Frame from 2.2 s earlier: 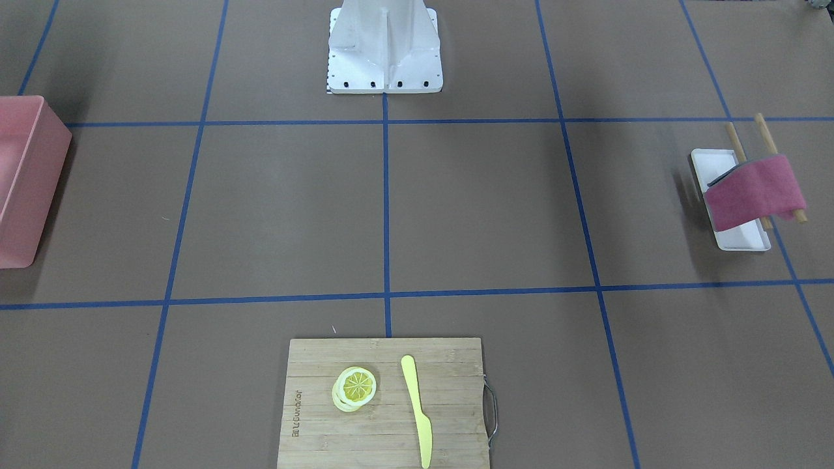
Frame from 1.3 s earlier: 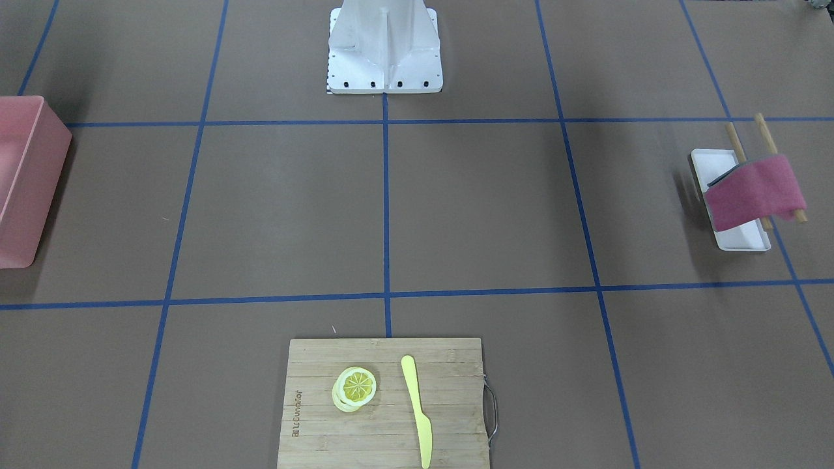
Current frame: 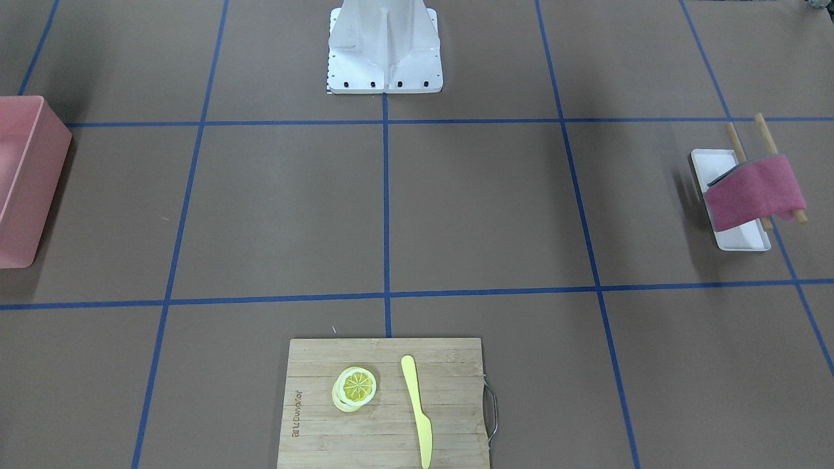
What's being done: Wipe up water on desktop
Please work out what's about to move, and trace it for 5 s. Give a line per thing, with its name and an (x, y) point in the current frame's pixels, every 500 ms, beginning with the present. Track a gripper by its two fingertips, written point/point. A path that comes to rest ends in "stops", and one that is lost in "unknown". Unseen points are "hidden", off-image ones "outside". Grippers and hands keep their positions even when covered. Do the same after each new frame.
robot's left gripper: outside outside/(833, 148) outside/(825, 157) outside/(829, 161) outside/(827, 162) outside/(822, 162) outside/(815, 173) (824, 189)/(790, 189) (807, 193)/(783, 192) (797, 193)/(788, 193) (789, 191)/(787, 191)

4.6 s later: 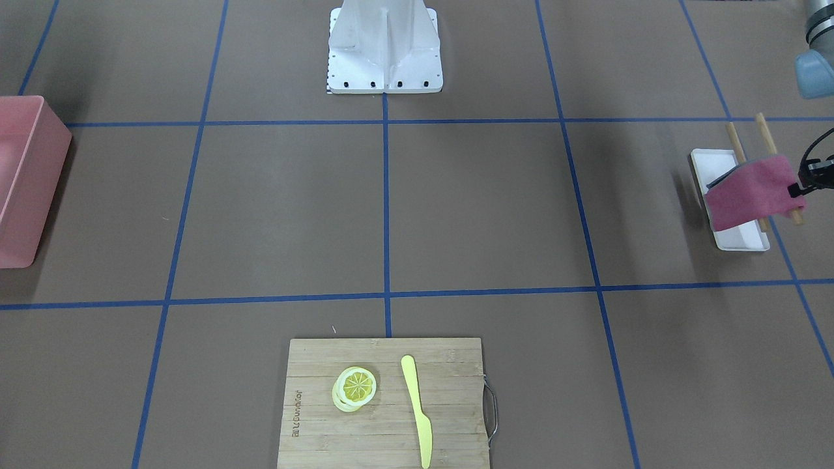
pink cloth: (752, 191) (736, 193) (720, 195) (635, 186) (487, 170) (421, 172) (354, 174) (326, 178) (325, 183) (322, 186) (314, 172)
robot's left gripper: (794, 193)/(790, 193) (786, 189)/(785, 189) (771, 181)/(769, 181) (665, 180)/(664, 180) (499, 152)/(498, 152) (395, 140)/(393, 140) (331, 140)/(329, 140) (327, 165)/(326, 166) (328, 169)/(327, 170) (331, 171)/(329, 172) (322, 148)/(320, 148)
robot's right gripper: outside outside outside outside outside outside (20, 87)/outside (150, 96)/(99, 133) (233, 107)/(185, 142) (297, 104)/(251, 137) (311, 105)/(266, 136)

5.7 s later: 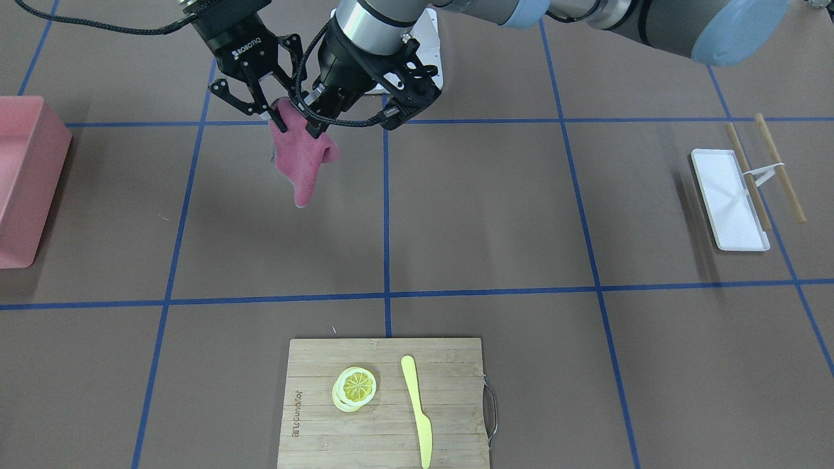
pink cloth: (301, 151) (305, 151) (314, 147) (325, 143) (328, 154) (274, 161) (208, 166) (201, 176) (221, 180) (300, 164) (240, 164)
robot's left gripper: (315, 132)/(314, 133) (315, 132)/(313, 133) (365, 150)/(339, 165) (523, 165)/(489, 187) (626, 178)/(592, 192) (655, 183)/(620, 195) (678, 187)/(642, 197) (775, 203)/(728, 201) outside/(809, 201) outside/(828, 202) outside
robot's right gripper: (308, 114)/(281, 132) (298, 122)/(295, 124) (299, 123)/(297, 124) (328, 117)/(325, 118) (334, 136)/(332, 136) (280, 150)/(278, 150) (193, 155)/(191, 154) (154, 159)/(151, 159) (238, 168)/(236, 167) (329, 151)/(327, 151) (283, 159)/(281, 159)

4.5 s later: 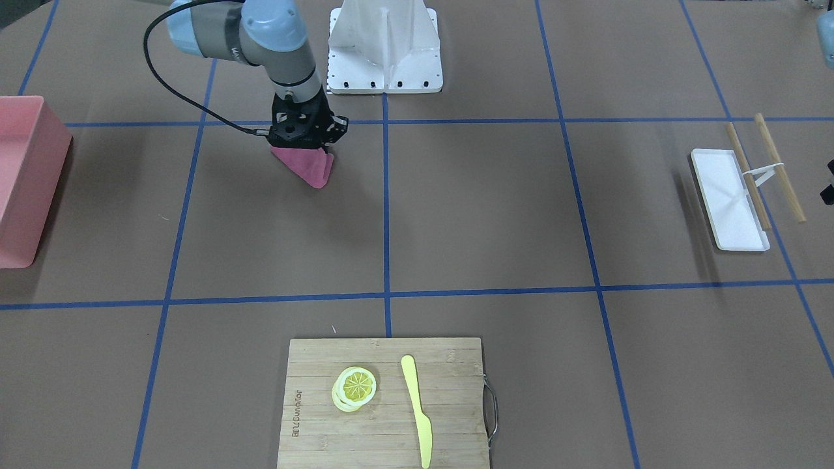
pink cloth: (305, 164) (245, 164) (184, 164) (189, 168) (261, 177) (265, 173) (209, 164) (128, 156) hidden hidden hidden
robot's right gripper: (325, 151)/(323, 150) (291, 158)/(289, 158) (183, 160)/(181, 160) (160, 155)/(157, 155) (273, 164)/(271, 164) (308, 161)/(305, 161) (196, 153)/(193, 153) (80, 132)/(77, 132) outside outside outside

